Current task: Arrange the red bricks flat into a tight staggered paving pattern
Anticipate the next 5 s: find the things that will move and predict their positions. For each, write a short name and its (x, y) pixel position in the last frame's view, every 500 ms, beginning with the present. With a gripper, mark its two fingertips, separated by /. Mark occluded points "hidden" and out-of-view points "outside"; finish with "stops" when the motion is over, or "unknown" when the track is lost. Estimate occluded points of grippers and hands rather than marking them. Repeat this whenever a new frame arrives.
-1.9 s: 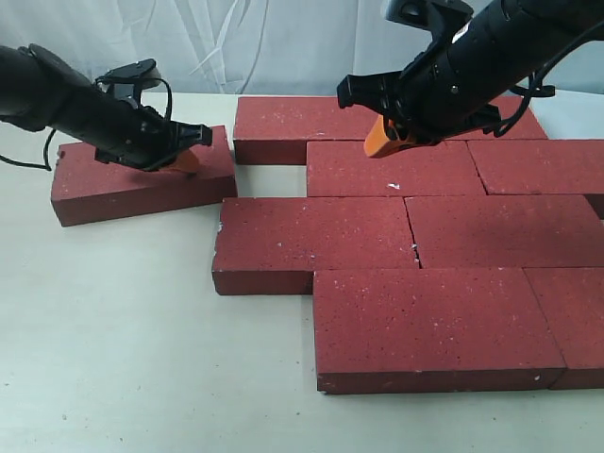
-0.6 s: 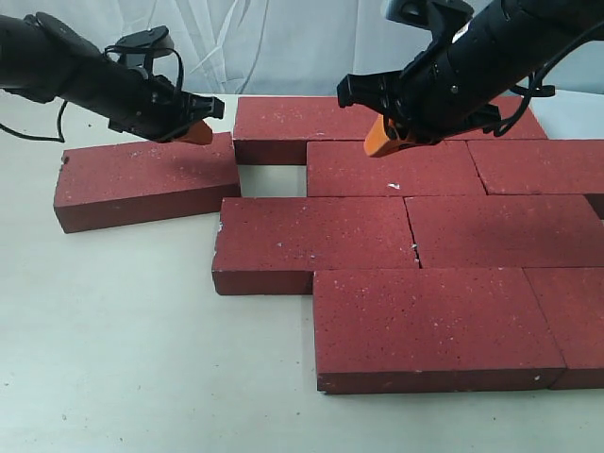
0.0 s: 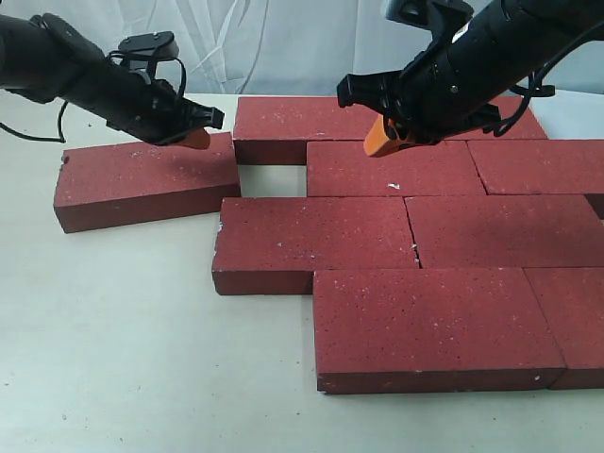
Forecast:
robot's left gripper: (207, 140)/(208, 140) (203, 166)/(203, 166) (196, 174)/(196, 174) (200, 177)/(201, 177) (209, 179)/(209, 179) (210, 176)/(210, 176) (210, 170)/(210, 170) (213, 172)/(213, 172) (163, 127)/(163, 127) (26, 136)/(26, 136) (42, 179)/(42, 178)

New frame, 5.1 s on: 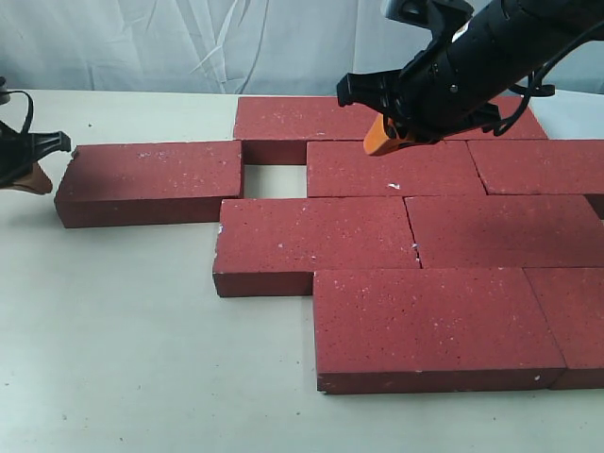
red brick with chipped corner: (150, 184) (162, 184) (191, 185) (205, 183) (219, 182) stops
robot's left gripper: (46, 185)/(46, 185) (75, 190)/(75, 190) (111, 195)/(111, 195) (135, 191)/(135, 191) (138, 187)/(138, 187) (110, 168)/(111, 168) (74, 137)/(75, 137) (77, 117)/(77, 117) (11, 46)/(12, 46) outside outside
robot's right gripper: (368, 149)/(368, 149) (368, 149)/(368, 149) (368, 149)/(368, 149) (368, 149)/(368, 149) (368, 149)/(368, 149) (368, 149)/(368, 149) (364, 151)/(364, 151) (364, 152)/(364, 152) (365, 159)/(365, 159) (396, 132)/(396, 132) (493, 117)/(493, 117)

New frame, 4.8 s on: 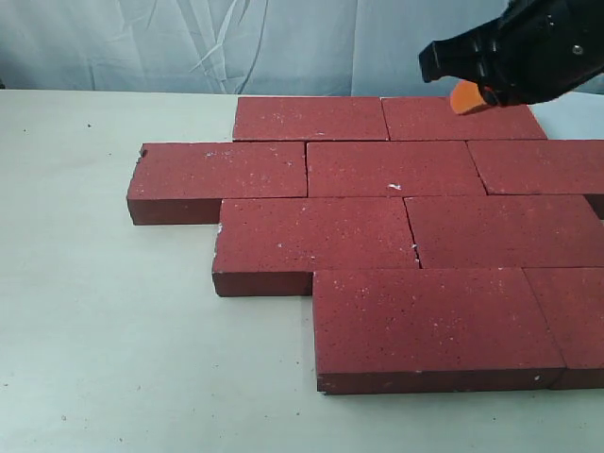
robot's right gripper: (458, 107)/(458, 107) (552, 112)/(552, 112) (590, 157)/(590, 157) (591, 185)/(591, 185) (591, 185)/(591, 185) outside outside outside outside outside outside

